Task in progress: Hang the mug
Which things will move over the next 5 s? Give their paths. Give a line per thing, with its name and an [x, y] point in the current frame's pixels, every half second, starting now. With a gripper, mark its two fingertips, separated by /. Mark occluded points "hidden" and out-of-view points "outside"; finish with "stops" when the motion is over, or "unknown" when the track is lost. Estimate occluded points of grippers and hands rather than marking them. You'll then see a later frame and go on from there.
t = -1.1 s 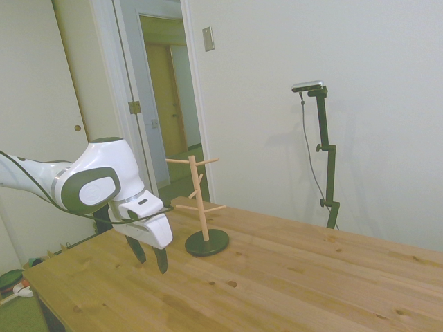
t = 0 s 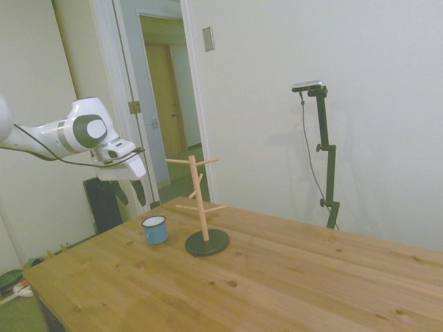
blue mug: [155, 230] [155, 230] [155, 230] [155, 230] [155, 230] [155, 230] [155, 228] [156, 227] [156, 203] [153, 178] [153, 160]
robot gripper: [127, 204]/[143, 205] [137, 211]/[154, 211] [139, 216]/[156, 216] [136, 225]/[152, 224] [139, 227]/[152, 226] [142, 229]/[151, 228] [144, 227]/[151, 226] [147, 225]/[150, 224] [147, 201]/[149, 200] [143, 175]/[146, 174] [143, 157]/[146, 156]

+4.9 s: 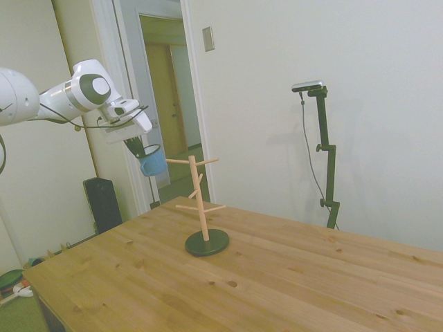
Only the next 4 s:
blue mug: [152, 160] [159, 156] [166, 151] [174, 149] [182, 151] [187, 155] [190, 160] [187, 169] [179, 179]
robot gripper: [142, 158]/[145, 157] [149, 153]/[152, 153] [157, 149]/[160, 148] [164, 147]/[167, 147] [172, 149]/[175, 149] [177, 152]/[181, 151] [179, 153]/[184, 152] [177, 151]/[185, 147] [171, 146]/[184, 139]

